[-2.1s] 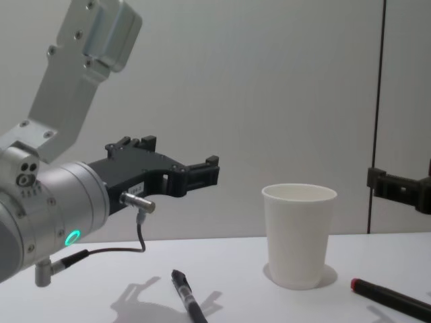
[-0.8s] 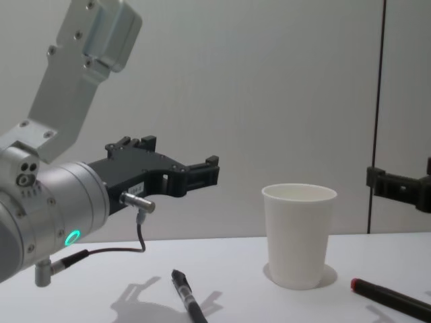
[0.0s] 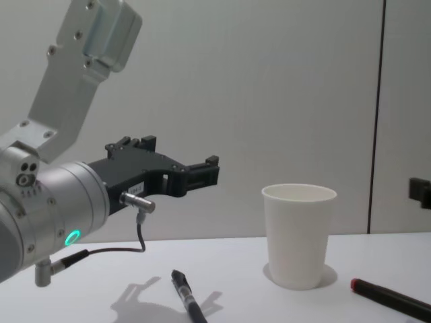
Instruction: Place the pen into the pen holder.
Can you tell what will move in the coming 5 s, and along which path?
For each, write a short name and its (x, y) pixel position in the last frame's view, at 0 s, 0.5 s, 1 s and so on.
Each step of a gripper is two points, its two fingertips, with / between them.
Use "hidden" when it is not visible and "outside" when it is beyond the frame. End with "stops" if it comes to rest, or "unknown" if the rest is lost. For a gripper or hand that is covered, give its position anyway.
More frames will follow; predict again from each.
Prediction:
right gripper: (416, 188)/(430, 178) (430, 207)/(430, 196) (428, 227)/(430, 216) (420, 255)/(430, 241) (410, 283)/(430, 265) (395, 302)/(430, 282) (384, 311)/(430, 288) (377, 312)/(429, 289) (377, 313)/(429, 291) stops

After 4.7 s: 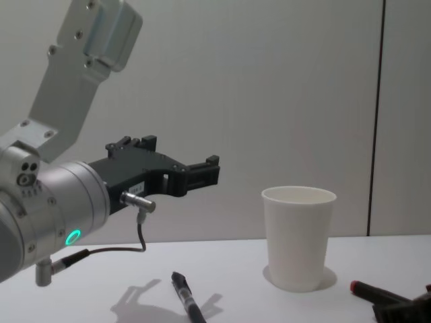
black marker with red ends: (408, 306) (408, 306) (408, 306) (408, 306) (408, 306) (407, 305) (406, 304) (404, 280) (401, 247) (403, 181) (396, 103)
right gripper: (380, 314)/(430, 293) (380, 314)/(428, 295) (382, 313)/(424, 295) (384, 311)/(421, 294) (386, 309)/(418, 294) (392, 305)/(414, 294) (397, 302)/(410, 295) (396, 278)/(409, 271) (393, 246)/(407, 239) (393, 179)/(410, 172) (386, 100)/(403, 93)

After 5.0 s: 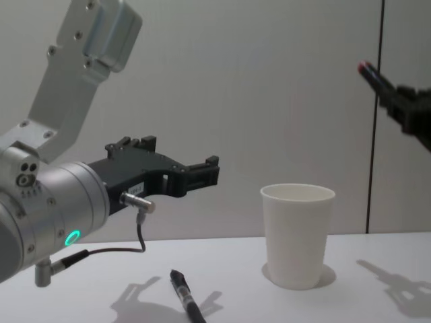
black marker with red ends: (396, 103) (363, 87) (331, 80) (308, 103) (292, 120) (285, 139) (295, 181) (303, 215) stops
right gripper: (386, 100)/(403, 93) (350, 77)/(367, 71) (316, 64)/(331, 58) (292, 88)/(307, 82) (277, 107)/(292, 101) (267, 119)/(284, 112) (259, 126)/(287, 116) (255, 131)/(293, 117) (264, 127)/(311, 110) (283, 127)/(335, 111) (310, 135)/(365, 122)

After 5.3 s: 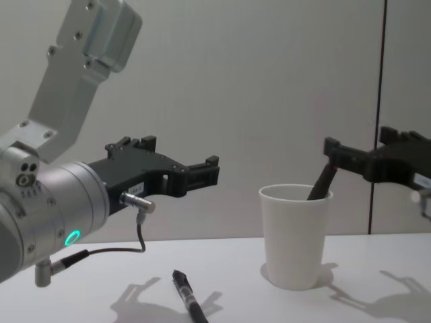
left gripper: (150, 143)/(213, 164) (150, 143)/(213, 164) (150, 148)/(214, 168) (151, 154)/(214, 173) (151, 171)/(215, 189) (151, 204)/(216, 222) (150, 230)/(217, 246) (149, 251)/(216, 262) (149, 273)/(216, 279) (150, 284)/(217, 290) (152, 288)/(219, 297)
right gripper: (331, 147)/(387, 135) (362, 168)/(422, 157) (367, 171)/(425, 161) (371, 175)/(429, 165) (374, 178)/(430, 167) stops

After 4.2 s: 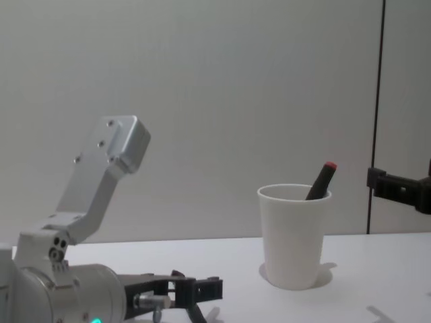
left gripper: (148, 281)/(215, 286) (150, 285)/(218, 293) (153, 289)/(220, 299) (155, 293)/(223, 306) (160, 294)/(222, 306) (164, 295)/(221, 306) (167, 295)/(218, 305) (169, 295)/(214, 305) (170, 295)/(210, 304) (173, 296)/(206, 303) (175, 296)/(201, 302)

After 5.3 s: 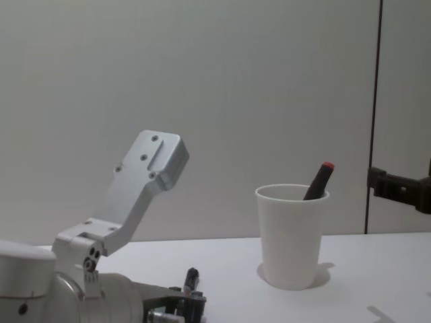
black ballpoint pen: (183, 301) (184, 300) (182, 294) (172, 264) (162, 234) (156, 194) (171, 143) (216, 113) (276, 100) (309, 112) (321, 118)
left gripper: (176, 296)/(197, 301) (177, 296)/(194, 300) (176, 291)/(189, 294) (165, 261)/(179, 264) (155, 231)/(170, 234) (149, 191)/(163, 192) (163, 141)/(177, 141) (209, 111)/(221, 110) (271, 98)/(281, 96) (299, 110)/(313, 109) (308, 116)/(325, 117)

